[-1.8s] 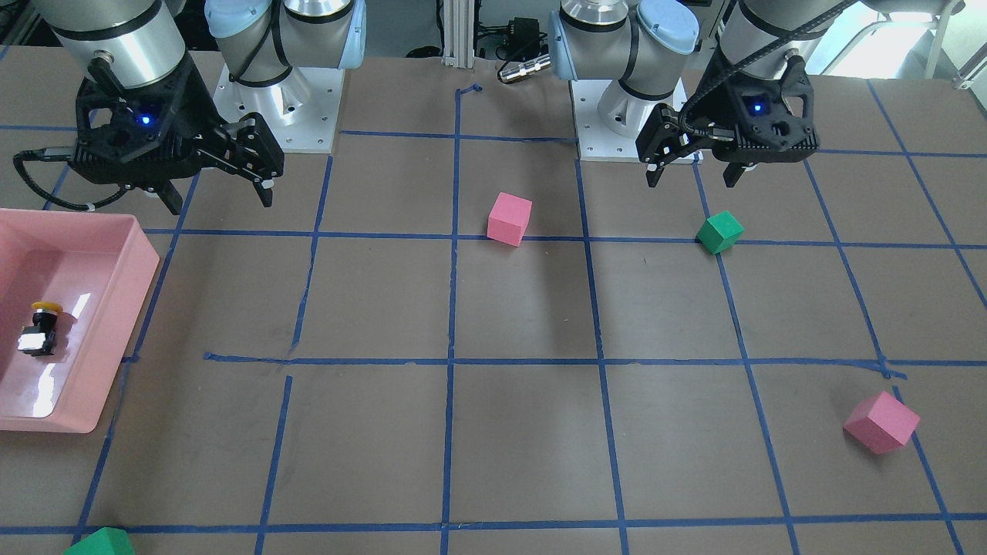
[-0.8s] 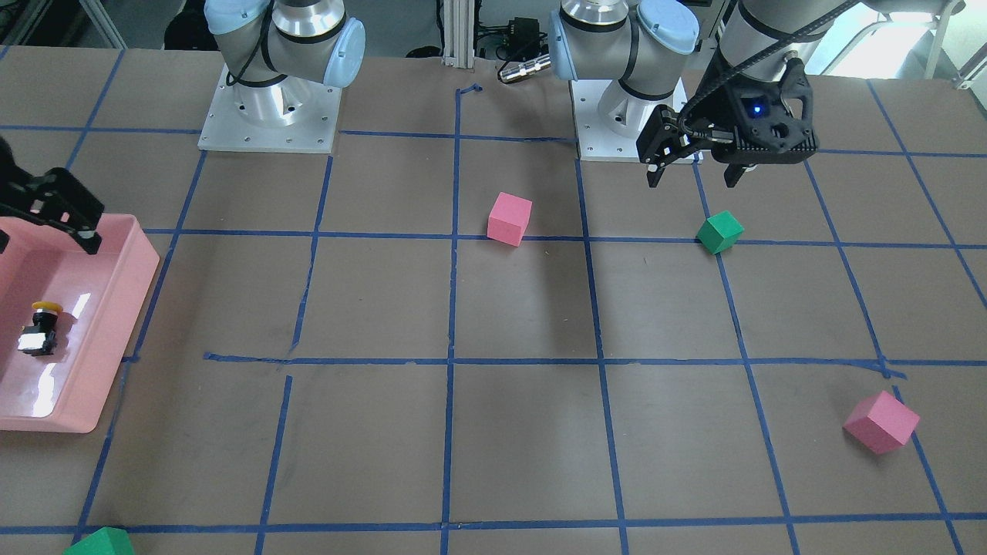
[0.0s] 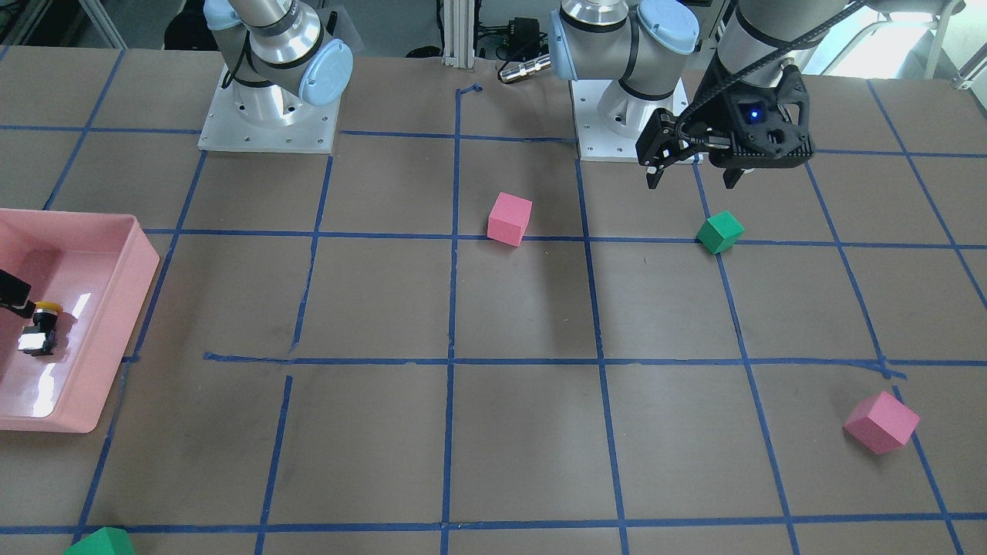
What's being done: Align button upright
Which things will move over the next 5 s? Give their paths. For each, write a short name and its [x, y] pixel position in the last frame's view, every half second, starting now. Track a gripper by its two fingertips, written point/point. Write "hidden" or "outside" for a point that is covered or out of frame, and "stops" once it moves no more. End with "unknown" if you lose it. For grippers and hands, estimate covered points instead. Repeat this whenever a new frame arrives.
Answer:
black push button with yellow cap: [40, 328] [40, 328] [40, 328] [40, 328] [40, 328] [40, 328] [40, 328] [40, 328] [40, 328] [31, 323] [23, 317]
robot's right gripper: [33, 314]/outside [53, 318]/outside [59, 317]/outside [61, 316]/[1, 319] [60, 328]/outside [59, 337]/outside [64, 338]/[5, 340] [69, 339]/[14, 341] [61, 341]/[35, 343] [56, 334]/[30, 336] [19, 324]/outside

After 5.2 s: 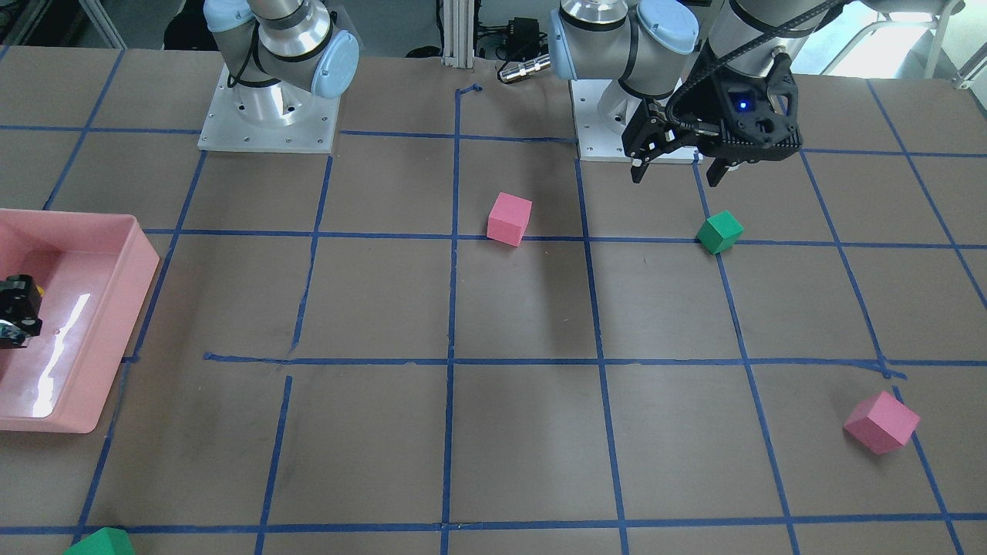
black push button with yellow cap: [18, 315] [229, 339] hidden hidden hidden hidden [461, 358] stops
robot's left gripper: [706, 182]/[637, 180] [711, 195]/[641, 194] [711, 199]/[641, 198] [710, 199]/[641, 198] [709, 199]/[640, 198] [731, 194]/[660, 197] [735, 192]/[662, 194] [711, 183]/[642, 183] [656, 173]/[592, 171] [614, 200]/[552, 198] [564, 230]/[506, 224]
robot's right gripper: [44, 331]/[10, 335] [242, 349]/[210, 352] [427, 359]/[400, 362] [474, 365]/[449, 369] [474, 363]/[450, 367] [475, 360]/[450, 364] [488, 355]/[438, 365] [407, 319]/[341, 329] [268, 202]/[189, 209] [277, 171]/[192, 178] [295, 194]/[208, 199]

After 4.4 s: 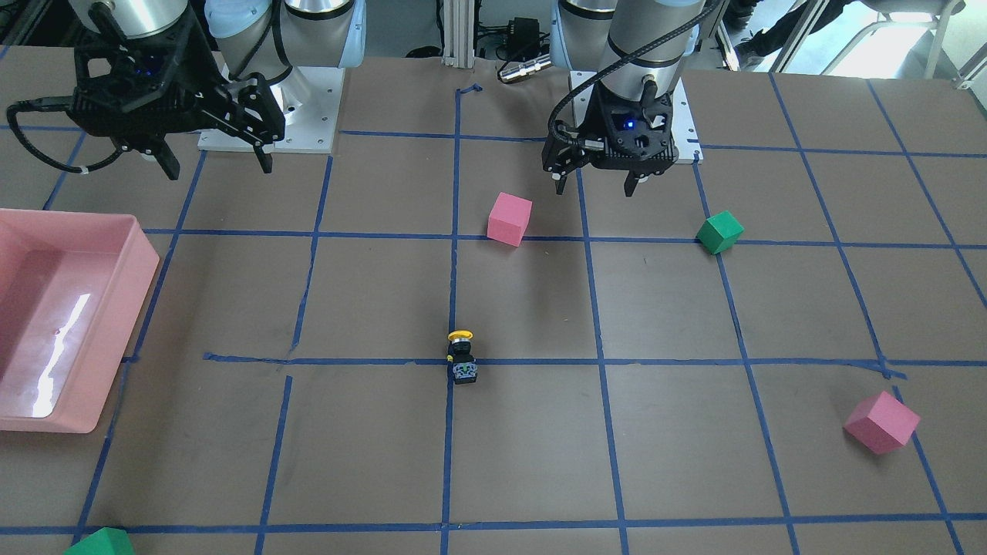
robot's left gripper: [623, 193]/[561, 192] [570, 227]/[511, 221] [542, 254]/[486, 246] [521, 268]/[467, 257] [514, 279]/[461, 271] [509, 300]/[456, 296] [501, 320]/[447, 318] [496, 336]/[443, 336] [488, 346]/[443, 346] [485, 349]/[443, 349] [465, 346]/[445, 346]
robot's right gripper: [268, 171]/[184, 177] [296, 191]/[209, 196] [284, 203]/[198, 207] stops

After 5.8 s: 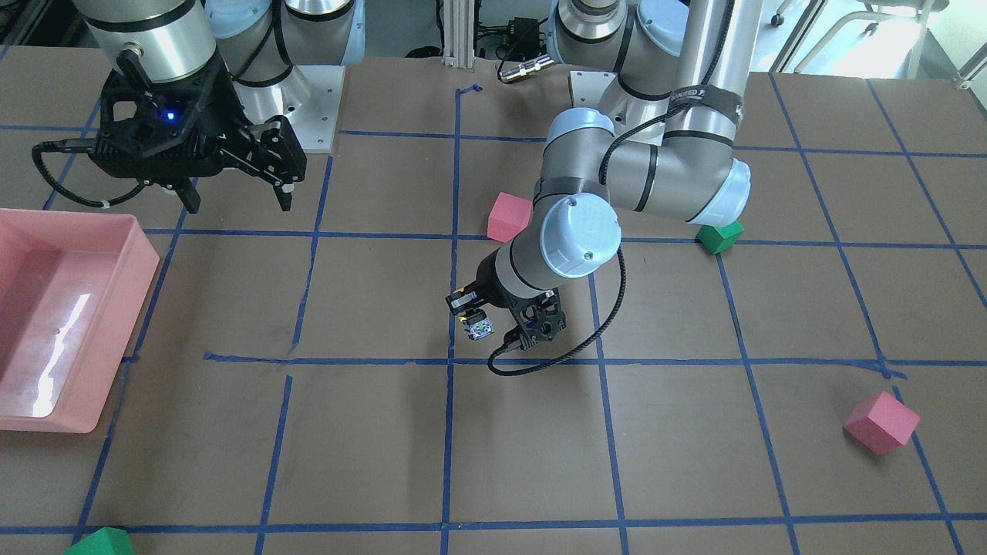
black push button with yellow cap: [475, 318] [469, 309] [464, 301] [461, 303] [460, 306] [460, 309] [462, 317] [465, 327] stops
robot's left gripper: [473, 300]/[456, 308] [442, 278]/[431, 292] [457, 289]/[453, 305] [453, 291]/[449, 308] [452, 290]/[448, 308] [451, 295]/[448, 313] [451, 299]/[448, 316] [454, 295]/[449, 322] [463, 284]/[454, 334] [487, 300]/[479, 355] [545, 311]/[534, 364]

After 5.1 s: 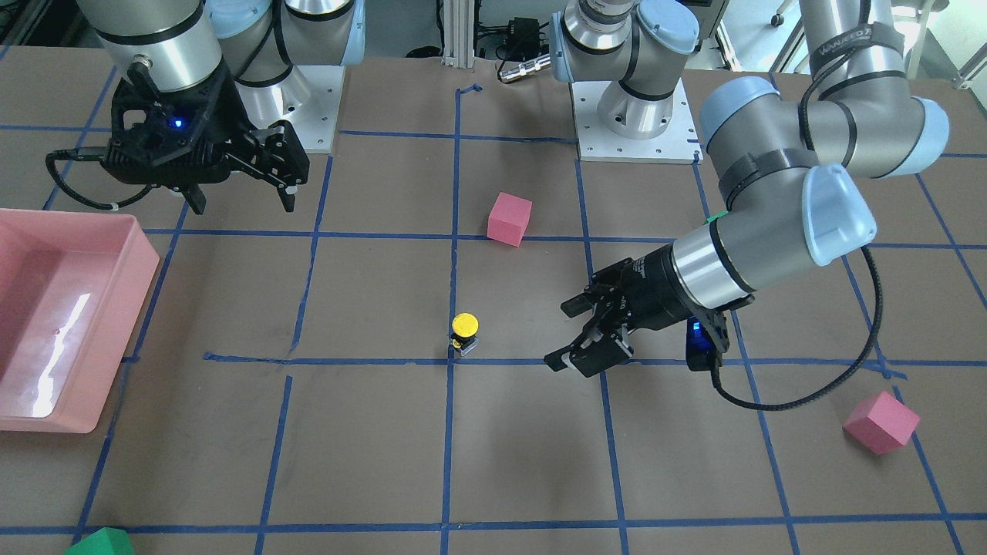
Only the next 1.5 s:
robot's left gripper: [565, 313]/[550, 362] [692, 301]/[638, 320] [771, 229]/[700, 241] [757, 201]/[685, 208]

